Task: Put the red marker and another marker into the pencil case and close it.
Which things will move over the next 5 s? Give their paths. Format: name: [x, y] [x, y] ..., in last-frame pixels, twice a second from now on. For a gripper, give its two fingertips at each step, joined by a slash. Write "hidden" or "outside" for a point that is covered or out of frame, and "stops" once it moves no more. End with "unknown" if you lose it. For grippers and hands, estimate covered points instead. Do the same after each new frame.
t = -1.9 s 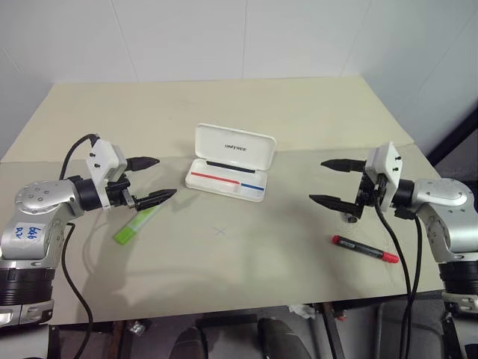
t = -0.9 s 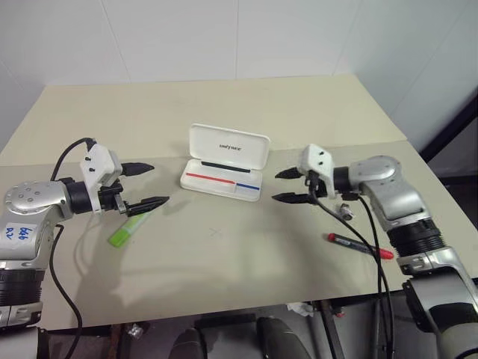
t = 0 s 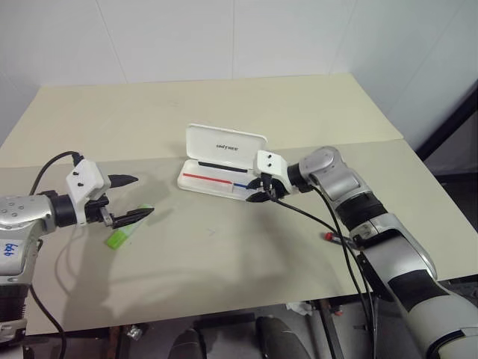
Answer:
white pencil case: [223, 162] [220, 163] [216, 163] [231, 171] [233, 196] [232, 202] [232, 203] [239, 203] stops
small gray and black eraser: hidden hidden hidden [336, 209] hidden hidden hidden [344, 212] stops
left gripper: [138, 179]/[155, 209] [133, 177]/[150, 207] [134, 172]/[152, 203] [142, 174]/[159, 204] [154, 185]/[169, 215] [157, 187]/[173, 218] [159, 187]/[174, 218] [162, 185]/[177, 218] [195, 184]/[203, 223] [206, 188]/[212, 228] [208, 191]/[213, 230]
right gripper: [246, 187]/[246, 200] [240, 194]/[240, 206] [239, 194]/[238, 202] [258, 203]/[257, 210] [266, 225]/[266, 232] [263, 228]/[265, 237] [257, 225]/[261, 238] [277, 189]/[285, 227] [336, 184]/[332, 214] [358, 205]/[355, 234] [364, 224]/[360, 253]

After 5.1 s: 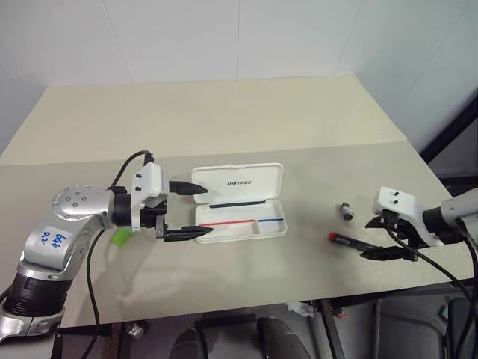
white pencil case: [240, 203] [240, 203] [236, 203] [237, 204] [234, 204] [232, 204] [230, 205] [230, 205] [228, 205] [232, 205] [226, 203]
red and black marker: [361, 246] [363, 244] [356, 232] [307, 216] [263, 206] [246, 210] [242, 216] [241, 211] [239, 211] [243, 212] [237, 209]
green highlighter: [134, 224] [136, 224] [132, 225] [130, 226] [128, 227] [125, 228] [123, 230] [123, 229] [122, 229] [128, 226] [129, 228]
small gray and black eraser: [347, 212] [347, 214] [343, 211] [344, 212] [342, 212] hidden hidden [336, 209] [335, 209] [339, 211] hidden
left gripper: [208, 191]/[214, 230] [203, 188]/[210, 226] [202, 187]/[208, 225] [171, 194]/[182, 229] [152, 199]/[166, 234] [149, 197]/[164, 232] [149, 193]/[165, 228] [130, 199]/[151, 228] [94, 224]/[122, 241] [119, 227]/[136, 239] [118, 229]/[130, 237]
right gripper: [364, 227]/[360, 255] [364, 240]/[362, 251] [356, 227]/[354, 236] [306, 212]/[306, 220] [262, 201]/[262, 210] [242, 197]/[246, 212] [238, 192]/[246, 217] [255, 187]/[261, 216] [273, 174]/[274, 205] [277, 178]/[277, 210] [277, 177]/[276, 209]

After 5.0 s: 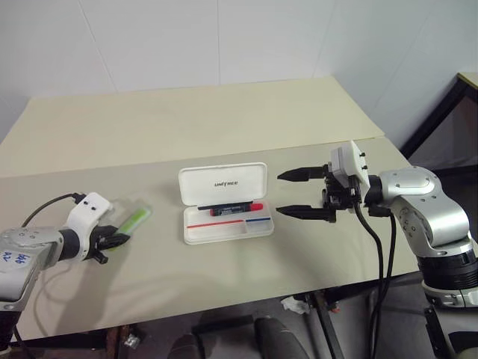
white pencil case: [226, 203] [227, 207] [233, 205] stops
red and black marker: [237, 209] [238, 213] [243, 212] stops
green highlighter: [129, 228] [165, 224] [214, 218] [222, 225] [222, 231] stops
small gray and black eraser: hidden [335, 210] [341, 212] [342, 212] [343, 212] [343, 212] [343, 212] [343, 211] [340, 205] [317, 194] [278, 220]
left gripper: [118, 229]/[130, 237] [154, 221]/[158, 236] [205, 214]/[208, 230] [215, 213]/[218, 233] [219, 210]/[222, 235] [216, 197]/[218, 225] [205, 170]/[207, 207] [200, 159]/[203, 200] [200, 161]/[202, 202] [196, 170]/[199, 210] [189, 187]/[192, 225]
right gripper: [277, 177]/[276, 209] [281, 177]/[279, 207] [282, 179]/[279, 209] [286, 179]/[282, 209] [289, 177]/[283, 206] [303, 183]/[294, 208] [329, 200]/[316, 213] [341, 206]/[330, 214] [338, 201]/[335, 208] [316, 191]/[313, 198] [278, 215]/[278, 225]

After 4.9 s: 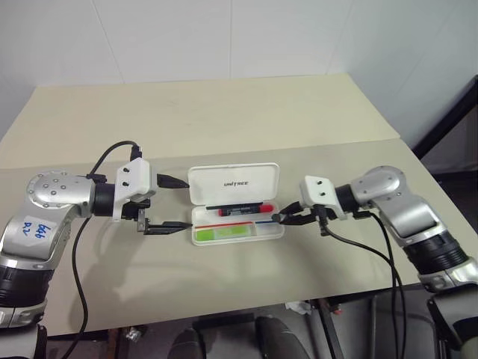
white pencil case: [236, 204] [236, 204] [236, 204] [238, 204] [237, 204] [237, 204] [237, 206] [239, 218] [240, 222] stops
small gray and black eraser: [279, 218] [274, 227] [269, 227] [271, 227] [270, 227] [270, 227] [270, 227] [270, 227] hidden hidden hidden
left gripper: [190, 186]/[193, 224] [187, 188]/[191, 227] [187, 186]/[192, 225] [176, 181]/[184, 218] [164, 185]/[169, 206] [170, 171]/[172, 177] [188, 170]/[189, 175] [212, 201]/[212, 204] [230, 224]/[230, 227] [196, 185]/[202, 201] [172, 163]/[184, 192]
right gripper: [279, 214]/[279, 223] [274, 221]/[274, 231] [263, 209]/[270, 241] [278, 181]/[282, 218] [301, 165]/[302, 204] [298, 144]/[297, 181] [296, 141]/[291, 176] [295, 143]/[289, 178] [293, 148]/[285, 182] [299, 156]/[293, 191] [304, 159]/[297, 195]

